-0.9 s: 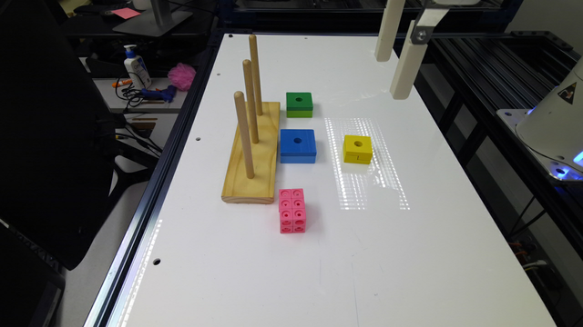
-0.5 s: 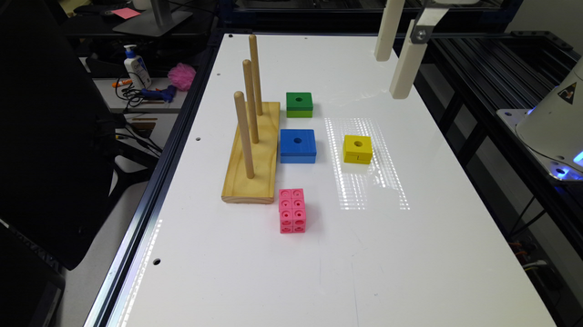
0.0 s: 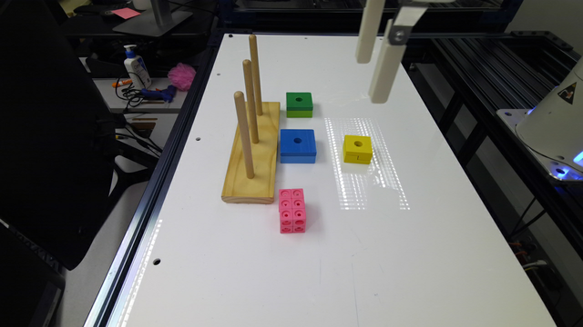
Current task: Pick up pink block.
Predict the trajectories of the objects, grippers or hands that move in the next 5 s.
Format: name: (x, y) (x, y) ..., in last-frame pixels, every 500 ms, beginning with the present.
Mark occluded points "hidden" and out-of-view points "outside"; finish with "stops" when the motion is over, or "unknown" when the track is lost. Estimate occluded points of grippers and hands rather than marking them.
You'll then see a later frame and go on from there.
gripper: (368, 67) (343, 79) (327, 94) (317, 129) (309, 162) (305, 183) (297, 185) (297, 191) (292, 202) (292, 208) (292, 208)

